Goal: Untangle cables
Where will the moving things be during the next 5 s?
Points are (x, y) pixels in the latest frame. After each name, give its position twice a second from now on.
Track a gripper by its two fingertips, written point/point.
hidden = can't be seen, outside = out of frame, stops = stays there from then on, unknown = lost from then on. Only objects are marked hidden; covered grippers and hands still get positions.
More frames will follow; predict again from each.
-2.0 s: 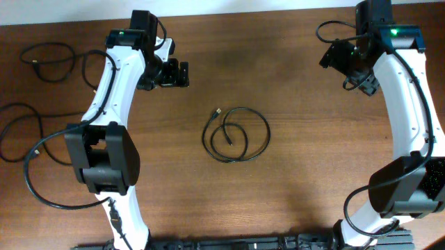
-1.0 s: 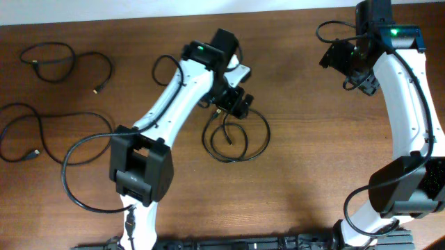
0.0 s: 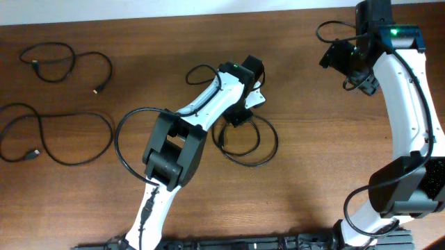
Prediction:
coiled black cable: (244, 139) (226, 108) (209, 78) (215, 84) (218, 90) (213, 86) (191, 71) (199, 85) (200, 92) stops
robot's left gripper: (233, 121)/(233, 121) (208, 70)/(208, 70) (180, 64)/(180, 64) (199, 89)/(201, 88) (186, 90)/(204, 88) (196, 92)/(196, 92) (148, 51)/(148, 51) (172, 97)/(172, 96) (187, 111)/(196, 104) (182, 118)/(190, 108) (184, 116)/(188, 112)

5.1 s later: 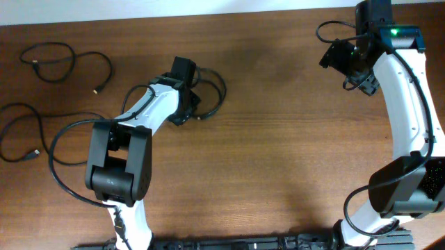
coiled black cable: (201, 95) (113, 108) (35, 134) (18, 179) (20, 190) hidden hidden hidden hidden hidden hidden
robot's left gripper: (185, 114)/(186, 113) (140, 78)/(140, 78) outside outside (12, 223)/outside (44, 106)/(62, 75) (129, 86)/(163, 82) (122, 105)/(165, 116) stops
robot's right gripper: (327, 65)/(358, 84) (327, 65)/(358, 84) (327, 65)/(358, 84) (327, 65)/(358, 84) (327, 65)/(358, 84) (327, 65)/(358, 84) (327, 59)/(357, 79) (314, 71)/(345, 88) (296, 134)/(338, 127) (300, 143)/(344, 137) (342, 138)/(381, 146)

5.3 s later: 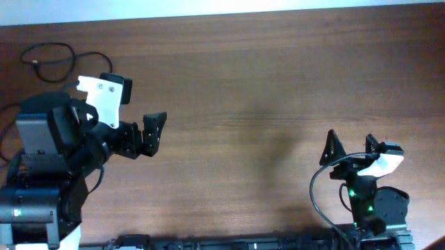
robot's left gripper: (123, 105)/(165, 116) (123, 105)/(165, 116) (123, 105)/(165, 116) (123, 105)/(165, 116) (127, 131)/(168, 140) (131, 174)/(172, 188) (131, 164)/(172, 179) (133, 143)/(174, 158) (128, 136)/(167, 144) (115, 148)/(153, 145) (113, 148)/(151, 145)
robot's right gripper: (332, 131)/(366, 135) (325, 129)/(359, 129) (316, 136)/(351, 134) stops

